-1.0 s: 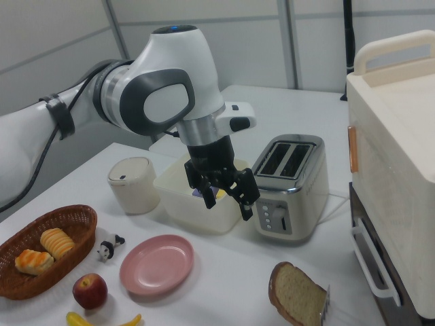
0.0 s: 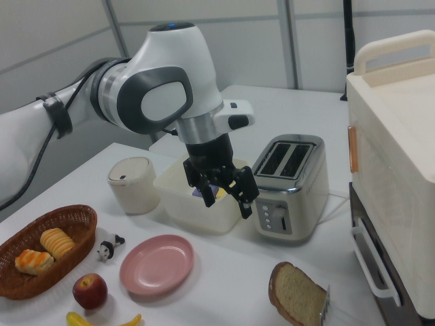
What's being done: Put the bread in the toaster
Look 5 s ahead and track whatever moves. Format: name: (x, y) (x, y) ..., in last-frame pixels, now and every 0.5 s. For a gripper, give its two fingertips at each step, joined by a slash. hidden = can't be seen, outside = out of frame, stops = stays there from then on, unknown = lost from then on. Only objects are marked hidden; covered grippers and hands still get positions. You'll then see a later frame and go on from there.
slice of bread: (299, 296) (299, 296) (299, 296) (299, 296) (299, 296) (299, 294) (299, 291) (296, 270) (290, 220) (283, 170) (280, 146)
gripper: (248, 216)/(213, 206) (247, 217)/(213, 207) (247, 220)/(213, 210) (267, 250)/(232, 241) (298, 278)/(260, 272) (299, 284)/(267, 279) (287, 286)/(282, 285) (289, 261)/(284, 260) (278, 222)/(274, 222) (272, 170)/(269, 169) (265, 133)/(261, 133)

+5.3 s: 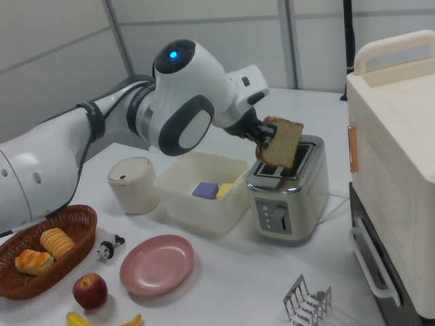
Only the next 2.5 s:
slice of bread: (279, 143) (284, 152) (290, 161) stops
gripper: (267, 145)/(264, 144) (272, 155)/(264, 153) (281, 154)/(256, 149) (270, 174)/(237, 167) (251, 198)/(216, 189) (254, 199)/(219, 190)

